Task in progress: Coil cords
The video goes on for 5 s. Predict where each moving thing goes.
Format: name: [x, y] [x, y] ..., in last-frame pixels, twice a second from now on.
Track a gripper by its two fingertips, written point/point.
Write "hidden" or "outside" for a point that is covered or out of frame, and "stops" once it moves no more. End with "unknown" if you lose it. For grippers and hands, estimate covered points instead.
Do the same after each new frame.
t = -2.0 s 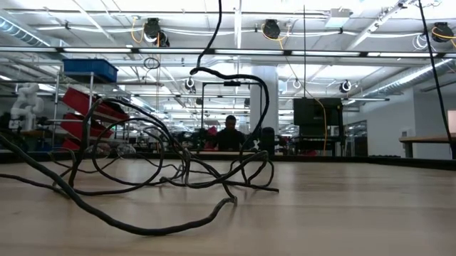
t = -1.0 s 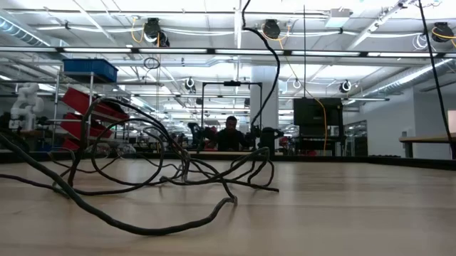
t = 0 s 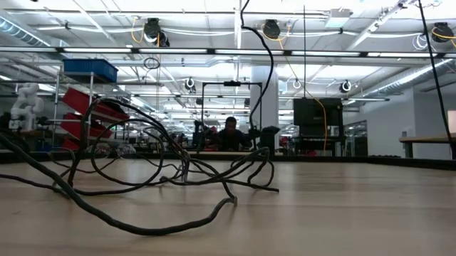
black cord: [168, 151] [168, 151] [168, 150] [165, 150] [162, 151] [160, 151] [158, 151] [158, 151] [161, 151] stops

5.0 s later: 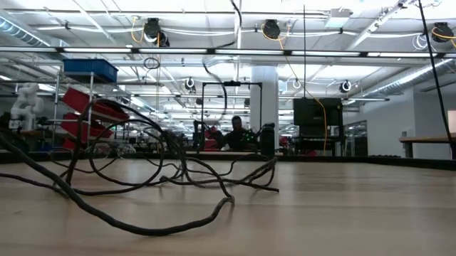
black cord: [162, 149] [163, 149] [164, 149] [166, 147] [174, 147] [179, 147] [167, 146] [156, 146] [147, 145] [152, 144] [161, 144]

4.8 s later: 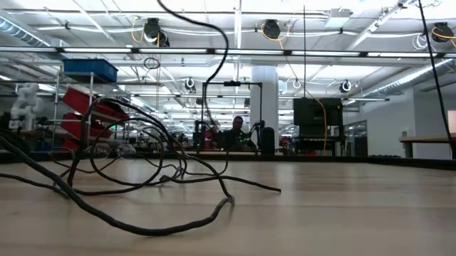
black cord: [155, 144] [170, 145] [172, 149] [169, 147] [187, 154] [183, 154] [187, 155] stops
left gripper: outside outside [197, 1]/[203, 1] outside outside outside [190, 4]/[197, 6] outside [196, 14]/[205, 17] outside outside

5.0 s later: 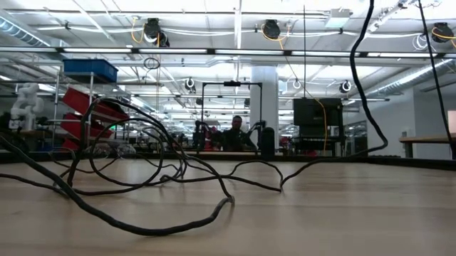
black cord: [189, 154] [189, 155] [186, 154] [167, 151] [145, 149] [145, 145] [147, 144] [151, 147] [157, 149] [162, 148] [164, 148]

